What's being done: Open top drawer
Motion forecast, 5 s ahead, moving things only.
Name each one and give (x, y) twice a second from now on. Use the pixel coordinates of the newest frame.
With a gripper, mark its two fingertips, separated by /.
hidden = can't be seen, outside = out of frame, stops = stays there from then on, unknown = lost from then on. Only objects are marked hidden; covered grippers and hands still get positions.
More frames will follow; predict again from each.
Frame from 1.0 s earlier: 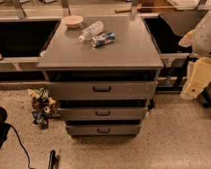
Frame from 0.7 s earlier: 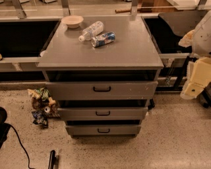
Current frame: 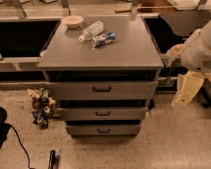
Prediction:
robot gripper with yellow fingers: (167, 54)/(176, 104) (156, 63)/(166, 112) (150, 69)/(160, 115) (140, 81)/(148, 122) (135, 85)/(143, 124) (133, 81)/(139, 119) (130, 78)/(135, 113) (127, 77)/(132, 109) (124, 79)/(128, 107) (124, 81)/(125, 102) (123, 84)/(124, 96)

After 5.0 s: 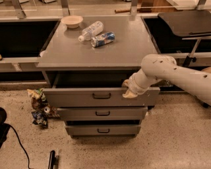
gray drawer with black handle: (101, 90) (101, 90) (101, 90) (101, 90) (101, 90) (101, 90) (101, 90) (101, 94) (101, 99) (101, 104) (101, 100)
robot gripper with yellow fingers: (123, 84)/(124, 96) (122, 85)/(123, 95) (122, 85)/(123, 95) (122, 83)/(125, 101) (123, 82)/(127, 106) (122, 82)/(129, 112) (121, 85)/(129, 121) (121, 92)/(126, 121) (122, 102)/(125, 115) (122, 111)/(124, 118) (122, 110)/(123, 115)

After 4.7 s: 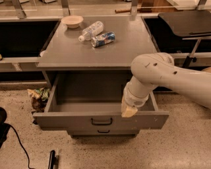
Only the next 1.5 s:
gray drawer with black handle: (101, 103) (101, 99) (101, 97) (101, 97)
robot gripper with yellow fingers: (122, 111)/(124, 116) (122, 110)/(123, 114) (122, 100)/(127, 120) (121, 92)/(131, 127)

